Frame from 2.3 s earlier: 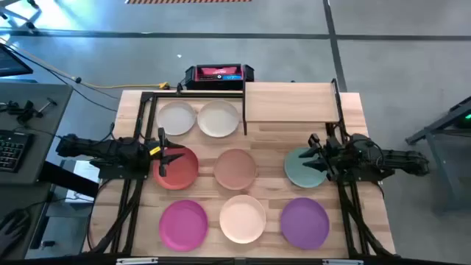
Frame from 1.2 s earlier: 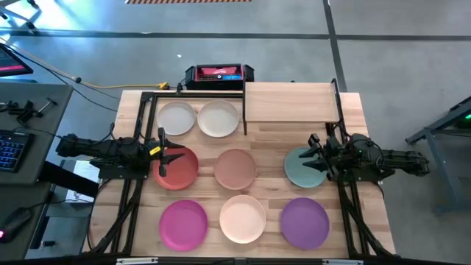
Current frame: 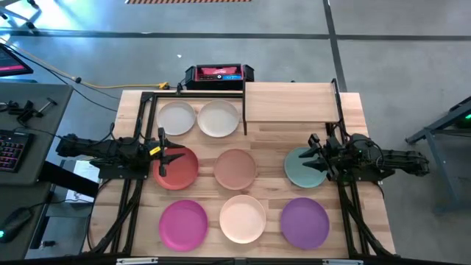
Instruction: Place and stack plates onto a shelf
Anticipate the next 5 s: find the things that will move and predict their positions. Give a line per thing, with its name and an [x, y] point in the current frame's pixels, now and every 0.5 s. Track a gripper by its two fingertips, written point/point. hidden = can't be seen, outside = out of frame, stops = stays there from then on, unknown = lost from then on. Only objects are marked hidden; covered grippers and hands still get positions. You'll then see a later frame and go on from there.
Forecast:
robot's left gripper: [185, 148]/[185, 154] [185, 148]/[185, 154] [185, 148]/[185, 154] [183, 140]/[184, 143] [182, 137]/[183, 140] [165, 117]/[164, 120] [152, 104]/[152, 108] [156, 105]/[157, 109] [160, 106]/[160, 111] stops
robot's right gripper: [302, 164]/[299, 158] [302, 164]/[299, 158] [302, 164]/[299, 158] [302, 164]/[299, 158] [301, 151]/[299, 145] [317, 120]/[316, 117] [314, 119]/[313, 115] [302, 122]/[302, 116] [300, 120]/[299, 115] [289, 149]/[288, 146] [284, 168]/[287, 166]

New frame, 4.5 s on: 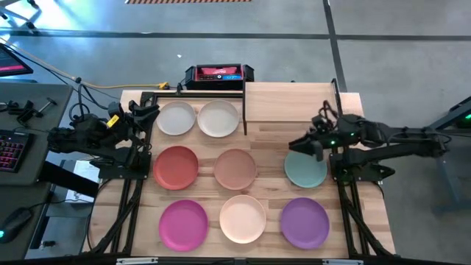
teal plate: [305, 167] [305, 167] [305, 167] [305, 167] [305, 167] [306, 167] [308, 168] [306, 167] [301, 164] [299, 158] [296, 151]
robot's right gripper: [289, 149]/[288, 146] [284, 168]/[287, 166] [285, 177]/[289, 174] [286, 181]/[291, 178] [288, 182]/[292, 179] [289, 182]/[293, 179] [291, 181]/[291, 181] [288, 181]/[288, 181] [284, 175]/[284, 175] [284, 171]/[284, 171] [283, 164]/[283, 164]

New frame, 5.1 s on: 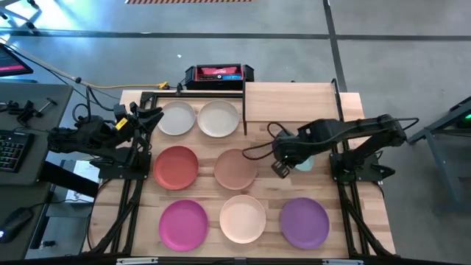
teal plate: [296, 150] [297, 126] [301, 108] [309, 97] [312, 97] [313, 101] [312, 103] [314, 102] stops
robot's left gripper: [163, 109]/[164, 113] [163, 109]/[164, 113] [163, 109]/[164, 113] [163, 109]/[164, 113] [163, 109]/[165, 114] [163, 110]/[165, 114] [163, 109]/[165, 114] [163, 109]/[165, 114] [163, 109]/[165, 114] [163, 109]/[165, 114] [182, 123]/[183, 128]
robot's right gripper: [285, 160]/[285, 160] [289, 135]/[289, 135] [291, 121]/[291, 121] [297, 109]/[297, 109] [300, 109]/[300, 109] [308, 118]/[308, 118] [308, 119]/[308, 119] [310, 114]/[310, 114] [309, 115]/[310, 114] [303, 118]/[306, 115] [297, 128]/[300, 125]

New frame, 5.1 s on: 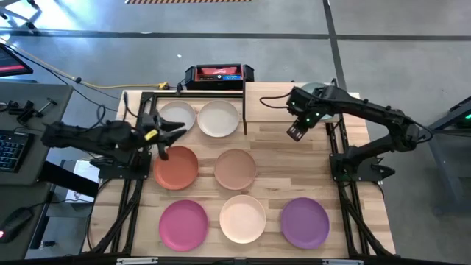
dusty pink plate: [235, 169] [235, 169] [235, 169] [235, 169] [235, 169] [236, 169] [236, 169] [235, 168] [231, 164] [231, 160] [235, 156]
robot's left gripper: [186, 125]/[187, 130] [202, 139]/[203, 145] [213, 157]/[213, 163] [218, 167]/[217, 173] [219, 174]/[218, 179] [218, 177]/[216, 182] [217, 177]/[215, 182] [222, 177]/[219, 181] [219, 181]/[219, 181] [222, 180]/[222, 180] [224, 175]/[224, 175]
robot's right gripper: [296, 131]/[298, 129] [289, 146]/[291, 143] [281, 150]/[283, 148] [279, 149]/[281, 147] [278, 148]/[281, 145] [278, 148]/[281, 145] [278, 147]/[280, 144] [277, 147]/[280, 144] [277, 147]/[279, 144] [277, 146]/[279, 144] [274, 142]/[277, 140]

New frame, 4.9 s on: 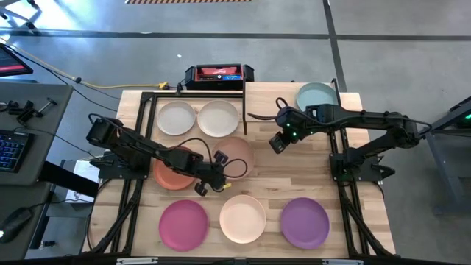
dusty pink plate: [233, 158] [244, 151] [246, 148] [247, 146] [249, 143] [250, 143] [251, 142] [254, 140] [261, 131] [269, 121] [289, 107]
robot's left gripper: [223, 176]/[223, 176] [233, 170]/[233, 170] [237, 167]/[237, 167] [239, 164]/[239, 164] [240, 164]/[239, 164] [240, 164]/[239, 165] [238, 163]/[237, 165] [239, 160]/[237, 167] [239, 147]/[238, 155] [228, 133]/[229, 141] [219, 129]/[220, 137]
robot's right gripper: [274, 142]/[277, 140] [272, 141]/[275, 139] [270, 139]/[272, 137] [270, 137]/[272, 136] [271, 136]/[271, 136] [272, 134]/[272, 134] [272, 134]/[272, 134] [273, 132]/[273, 132] [277, 129]/[277, 129] [289, 116]/[289, 116] [313, 103]/[313, 103]

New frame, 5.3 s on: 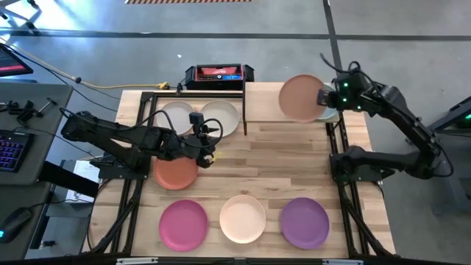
dusty pink plate: [302, 99] [313, 96] [319, 94] [320, 93] [320, 94] [319, 96] [319, 96] [318, 96] [317, 98] [313, 100] [310, 102]
robot's right gripper: [327, 100]/[327, 100] [338, 95]/[338, 95] [340, 97]/[340, 97] [341, 97]/[341, 97] [341, 99]/[341, 99] [341, 100]/[341, 100] [340, 101]/[340, 101] [340, 101]/[340, 101] [339, 101]/[339, 101] [331, 103]/[334, 104] [321, 106]/[326, 107]

